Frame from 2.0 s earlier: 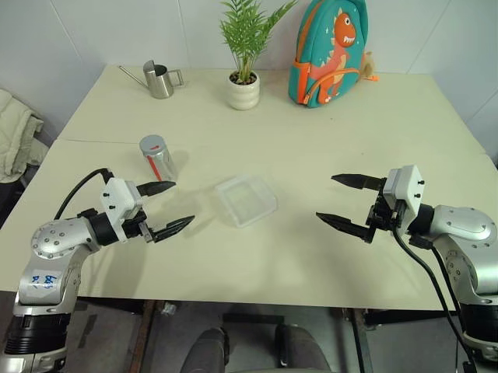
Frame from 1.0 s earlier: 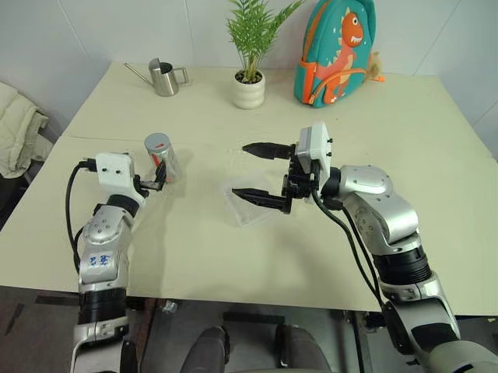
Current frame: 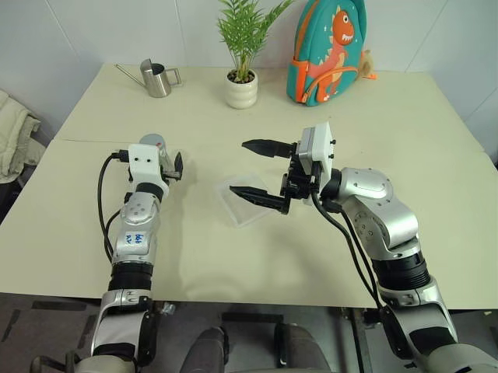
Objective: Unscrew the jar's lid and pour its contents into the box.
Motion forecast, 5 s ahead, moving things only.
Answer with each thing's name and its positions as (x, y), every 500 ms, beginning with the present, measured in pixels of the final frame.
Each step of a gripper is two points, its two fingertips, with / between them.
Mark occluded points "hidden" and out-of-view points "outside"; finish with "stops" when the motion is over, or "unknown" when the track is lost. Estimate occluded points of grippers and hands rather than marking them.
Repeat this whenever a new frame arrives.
silver jar with red stripe: (162, 161) (160, 160) (164, 148) (217, 163) (230, 166) (240, 180) (231, 183) (230, 177) stops
gray lid with red arrow: (155, 145) (153, 145) (160, 131) (213, 139) (227, 142) (237, 156) (226, 159) stops
left gripper: (141, 152)/(180, 152) (143, 150)/(174, 148) (148, 137)/(177, 135) (224, 151)/(233, 169) (237, 153)/(246, 173) (254, 166)/(261, 187) (246, 167)/(253, 192) (246, 163)/(252, 185) stops
right gripper: (241, 145)/(229, 187) (242, 148)/(231, 190) (251, 141)/(237, 180) (211, 110)/(188, 145) (216, 119)/(195, 148) (215, 139)/(211, 171) (212, 126)/(217, 175) (209, 125)/(203, 172) (215, 122)/(207, 167) (226, 122)/(218, 166) (218, 124)/(209, 168)

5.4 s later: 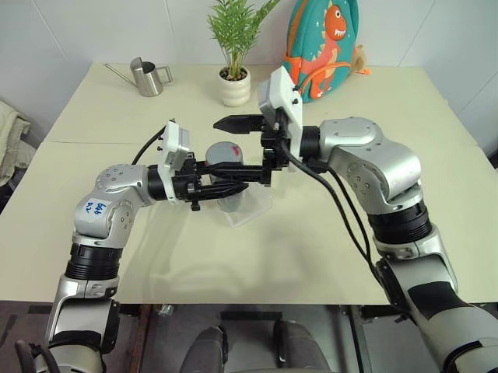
silver jar with red stripe: (227, 180) (227, 180) (228, 181) (230, 182) (230, 182) (230, 183) (227, 181) (222, 177) (217, 169) (214, 150) (215, 142)
gray lid with red arrow: (224, 158) (224, 158) (225, 159) (227, 159) (227, 160) (227, 161) (262, 164) (321, 170) (355, 189) hidden hidden
left gripper: (243, 165)/(249, 185) (243, 166)/(249, 186) (243, 167)/(249, 188) (245, 169)/(251, 189) (245, 169)/(251, 190) (245, 169)/(251, 190) (242, 167)/(248, 188) (236, 164)/(243, 184) (232, 156)/(239, 175) (227, 138)/(235, 156) (232, 141)/(235, 134)
right gripper: (212, 126)/(202, 169) (234, 115)/(226, 158) (230, 116)/(221, 160) (216, 127)/(205, 169) (214, 132)/(206, 173) (213, 137)/(208, 177) (252, 145)/(243, 176) (317, 156)/(303, 174) (357, 177)/(336, 188) (326, 153)/(309, 182) (296, 167)/(284, 200)

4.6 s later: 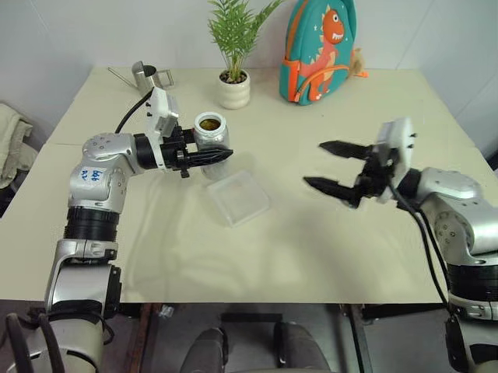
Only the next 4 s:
silver jar with red stripe: (213, 146) (216, 141) (240, 136) (240, 140) (213, 118) (118, 146) (84, 171) (88, 176) (93, 174)
small brown pellet: hidden hidden hidden (265, 210) (252, 215) stops
left gripper: (226, 134)/(233, 152) (233, 143)/(235, 130) (254, 143)/(261, 137) (254, 149)/(261, 144) (226, 123)/(229, 106) (103, 135)/(133, 138) (68, 158)/(97, 157) (62, 171)/(99, 174) (85, 204)/(114, 225)
right gripper: (318, 145)/(303, 179) (291, 173)/(279, 205) (294, 173)/(279, 204) (293, 172)/(277, 201) (292, 173)/(276, 201) (298, 175)/(281, 204) (300, 173)/(282, 200) (297, 177)/(283, 211) (299, 184)/(290, 219)

